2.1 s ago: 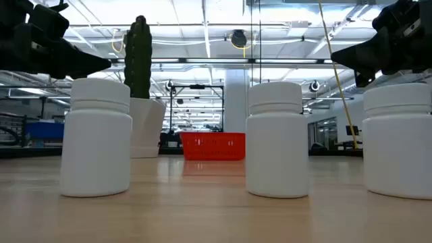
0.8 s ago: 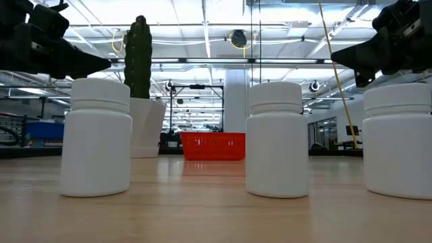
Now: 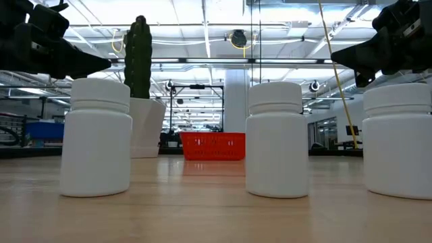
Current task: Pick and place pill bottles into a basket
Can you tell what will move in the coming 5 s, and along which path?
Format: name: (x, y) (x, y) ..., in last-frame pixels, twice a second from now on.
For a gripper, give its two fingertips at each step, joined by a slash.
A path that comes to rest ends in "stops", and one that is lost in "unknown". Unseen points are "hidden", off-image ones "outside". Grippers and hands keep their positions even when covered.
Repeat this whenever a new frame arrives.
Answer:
white pill bottle: (401, 141) (401, 141) (401, 141) (401, 141) (401, 141) (401, 141) (401, 141) (401, 141) (385, 134) (260, 85) (226, 95)
robot's right gripper: (332, 62)/(332, 62) (329, 42)/(329, 42) outside outside outside/(310, 1) (361, 45)/(334, 71) (399, 85)/(363, 105) (401, 96)/(372, 111) (379, 96)/(364, 104) (250, 50)/(253, 54) (225, 82)/(229, 85)

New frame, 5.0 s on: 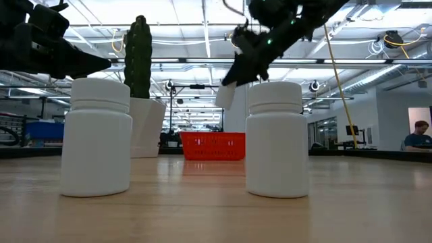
white pill bottle: (226, 95) (228, 115) (229, 136) (229, 142) stops
robot's right gripper: (225, 82)/(229, 85) (220, 111)/(225, 112) (227, 126)/(232, 126) (228, 129)/(234, 130) (228, 129)/(233, 130) (227, 129)/(234, 130) (222, 112)/(227, 114) (220, 74)/(216, 82) (247, 26)/(235, 49) (263, 50)/(246, 77) (290, 95)/(271, 112)

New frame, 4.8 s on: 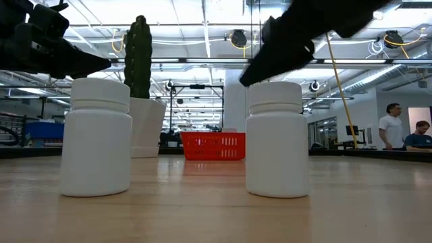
white pill bottle: (277, 140) (276, 140) (275, 140) (258, 121) (237, 96) (227, 94) (235, 113) (236, 119) (232, 132) (230, 142) (229, 143)
robot's right gripper: (273, 56)/(253, 84) (284, 91)/(266, 110) (279, 93)/(267, 107) (258, 94)/(252, 102) (219, 45)/(220, 50) (227, 81)/(230, 84) (235, 101)/(239, 104) (234, 100)/(238, 103) (231, 117)/(235, 120) (228, 129)/(233, 131) (226, 119)/(232, 122)

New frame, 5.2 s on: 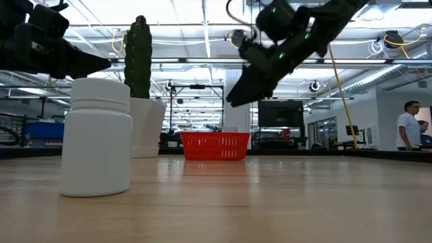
robot's right gripper: (229, 101)/(234, 105) (315, 51)/(297, 69) (424, 68)/(398, 93) outside outside outside outside outside outside outside/(430, 106) (252, 51)/(254, 57)

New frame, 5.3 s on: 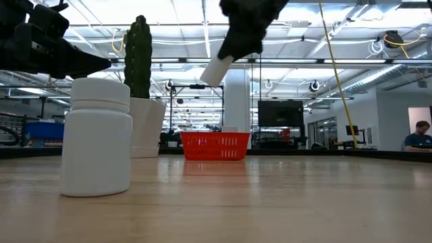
white pill bottle: (217, 70) (206, 95) (206, 118) (211, 127) (212, 132) (213, 137) (211, 140) stops
robot's right gripper: (223, 58)/(227, 63) (211, 87)/(214, 88) (212, 107)/(215, 109) (219, 118)/(221, 120) (222, 127)/(224, 129) (221, 128)/(223, 130) (219, 127)/(221, 130) (217, 108)/(219, 112) (238, 60)/(238, 61) (312, 29)/(311, 29) (345, 34)/(345, 34)

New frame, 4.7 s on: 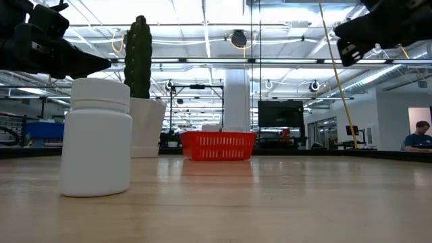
robot's left gripper: (111, 65)/(110, 64) (111, 65)/(110, 64) (111, 65)/(110, 64) (113, 54)/(112, 53) (102, 9)/(99, 6) (116, 42)/(115, 41) outside (143, 7)/outside (135, 44)/(53, 3) (136, 91)/(59, 67) (135, 116)/(71, 102)
robot's right gripper: (330, 26)/(330, 26) (347, 43)/(347, 43) (343, 71)/(343, 71) (344, 77)/(344, 77) stops

